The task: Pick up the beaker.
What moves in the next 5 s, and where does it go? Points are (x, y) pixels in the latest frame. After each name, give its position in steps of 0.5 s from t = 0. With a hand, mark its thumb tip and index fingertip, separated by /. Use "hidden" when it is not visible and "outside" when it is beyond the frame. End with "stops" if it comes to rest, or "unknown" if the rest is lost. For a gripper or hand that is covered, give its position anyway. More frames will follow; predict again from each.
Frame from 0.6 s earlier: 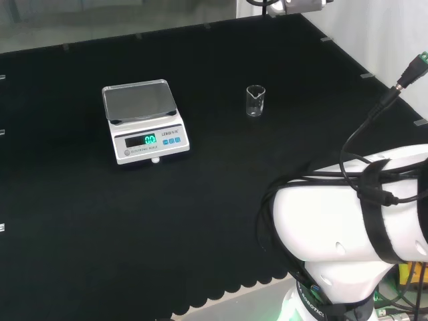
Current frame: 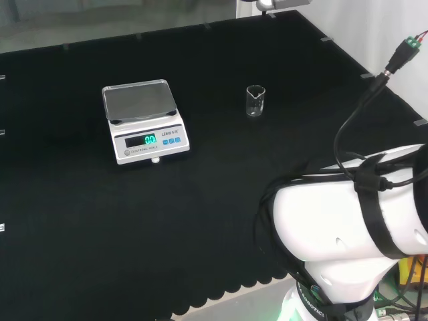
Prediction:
white robot hand: outside outside (212, 17)/(253, 13) (231, 39)/(267, 33) (237, 37)/(271, 32) (237, 56)/(269, 50) (241, 70)/(272, 64) (240, 84)/(270, 79) (241, 92)/(267, 86) (243, 98)/(265, 92) (244, 102)/(262, 96)

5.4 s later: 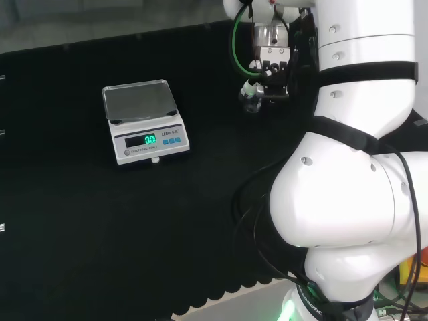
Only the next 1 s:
small clear glass beaker: (253, 98) (251, 99) (240, 88)
white robot hand: (243, 97)/(261, 93) (240, 98)/(259, 94) (228, 87)/(248, 84)

